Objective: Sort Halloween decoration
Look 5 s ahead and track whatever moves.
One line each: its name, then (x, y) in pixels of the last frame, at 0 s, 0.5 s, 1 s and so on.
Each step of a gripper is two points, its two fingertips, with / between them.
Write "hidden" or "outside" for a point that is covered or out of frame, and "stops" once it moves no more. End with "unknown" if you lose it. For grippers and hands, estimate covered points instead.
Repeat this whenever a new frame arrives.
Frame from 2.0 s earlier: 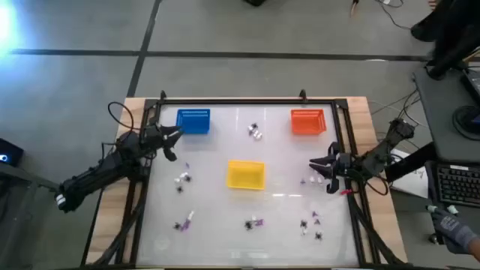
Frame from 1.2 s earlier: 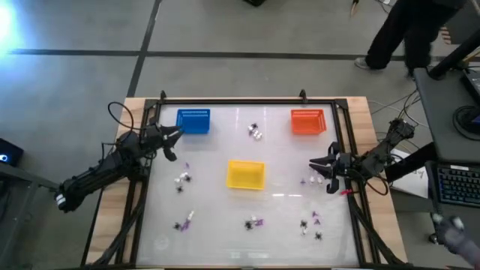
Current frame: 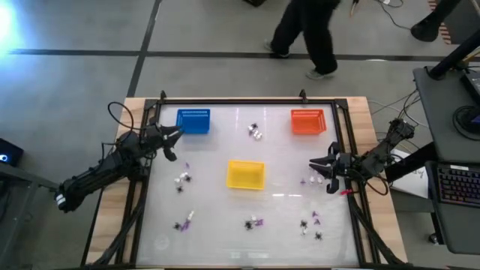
robot's left gripper: (183, 127)/(185, 131) (183, 127)/(185, 131) (183, 127)/(185, 131) (183, 127)/(185, 131) (183, 127)/(185, 130) (182, 125)/(184, 129) (183, 126)/(185, 129) (185, 128)/(187, 131) (188, 126)/(189, 128) (191, 121)/(192, 125) (180, 140)/(183, 144)
robot's right gripper: (307, 167)/(307, 164) (307, 167)/(307, 164) (307, 167)/(307, 164) (307, 166)/(307, 164) (307, 166)/(307, 163) (307, 166)/(307, 164) (307, 166)/(307, 164) (307, 166)/(307, 163) (309, 154)/(309, 152) (312, 147)/(315, 142) (323, 131)/(327, 127)

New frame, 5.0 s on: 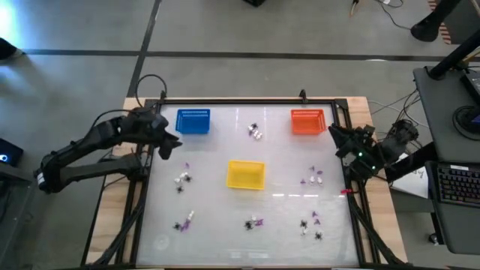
robot's left gripper: (179, 140)/(182, 145) (179, 157)/(182, 162) (180, 158)/(184, 162) (184, 160)/(187, 165) (183, 164)/(186, 169) (184, 162)/(187, 167) (183, 162)/(187, 166) (185, 164)/(185, 165) (187, 165)/(187, 165) (188, 164)/(189, 164) (192, 153)/(192, 153)
robot's right gripper: (324, 130)/(328, 126) (334, 118)/(338, 115) stops

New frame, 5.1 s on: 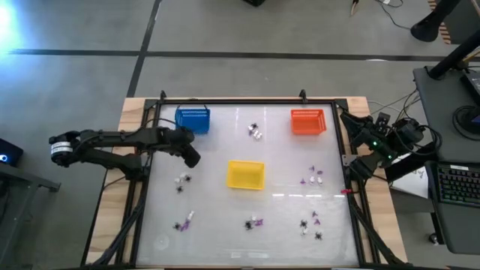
robot's left gripper: (193, 151)/(193, 151) (195, 134)/(195, 134) (189, 125)/(189, 125) (193, 127)/(193, 127) (194, 120)/(197, 121) (190, 118)/(192, 121) (194, 133)/(196, 137) (195, 137)/(197, 141) stops
robot's right gripper: (333, 120)/(336, 117) (333, 120)/(336, 117) (333, 120)/(336, 117) (333, 120)/(336, 117) (333, 120)/(336, 117) (331, 123)/(335, 118) (319, 140)/(321, 135) (301, 154)/(306, 149) (306, 170)/(313, 167) (307, 180)/(316, 179) (309, 180)/(317, 181)

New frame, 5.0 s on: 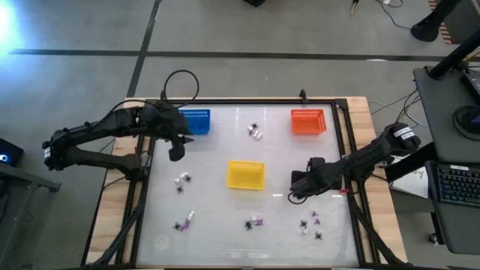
robot's right gripper: (309, 180)/(317, 181) (307, 180)/(315, 181) (310, 178)/(315, 179) (312, 179)/(313, 179) (309, 179)/(310, 179) (309, 164)/(309, 164) (310, 139)/(311, 139) (305, 121)/(305, 121) (304, 121)/(304, 121) (302, 119)/(305, 119) (292, 114)/(297, 113)

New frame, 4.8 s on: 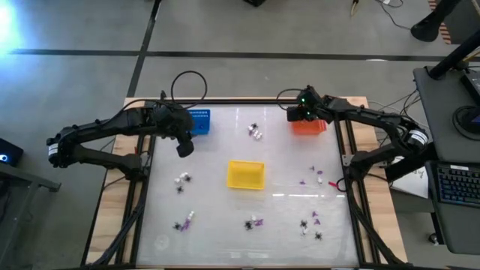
robot's left gripper: (194, 130)/(196, 135) (195, 134)/(197, 140) (197, 144)/(198, 150) (198, 144)/(199, 150) (196, 145)/(197, 150) stops
robot's right gripper: (297, 114)/(301, 113) (288, 123)/(293, 121) (273, 156)/(275, 153) (261, 183)/(262, 179) (249, 203)/(250, 197) (245, 222)/(245, 216) (246, 224)/(247, 218) (247, 225)/(248, 218) (247, 223)/(248, 217) (248, 225)/(248, 221) (247, 226)/(247, 222)

